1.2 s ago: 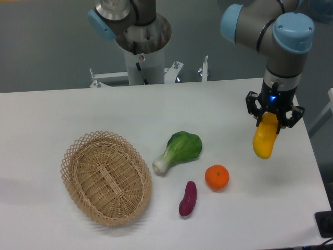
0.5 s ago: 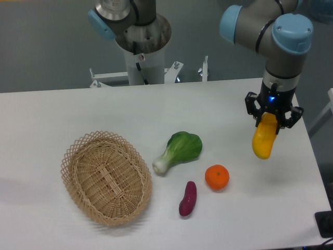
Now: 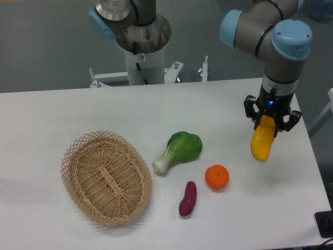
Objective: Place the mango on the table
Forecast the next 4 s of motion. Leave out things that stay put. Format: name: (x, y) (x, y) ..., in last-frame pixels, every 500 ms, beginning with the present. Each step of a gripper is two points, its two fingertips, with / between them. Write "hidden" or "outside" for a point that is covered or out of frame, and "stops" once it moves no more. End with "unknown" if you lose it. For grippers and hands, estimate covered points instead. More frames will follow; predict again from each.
yellow mango: (263, 139) (268, 161) (265, 181) (258, 196) (255, 195) stops
gripper: (274, 134)/(257, 127) (279, 155)/(262, 149) (279, 183)/(261, 179) (269, 190)/(251, 186) (262, 188)/(244, 184) (272, 186)/(242, 179) (300, 174)/(266, 170) (321, 135)/(286, 126) outside/(303, 84)

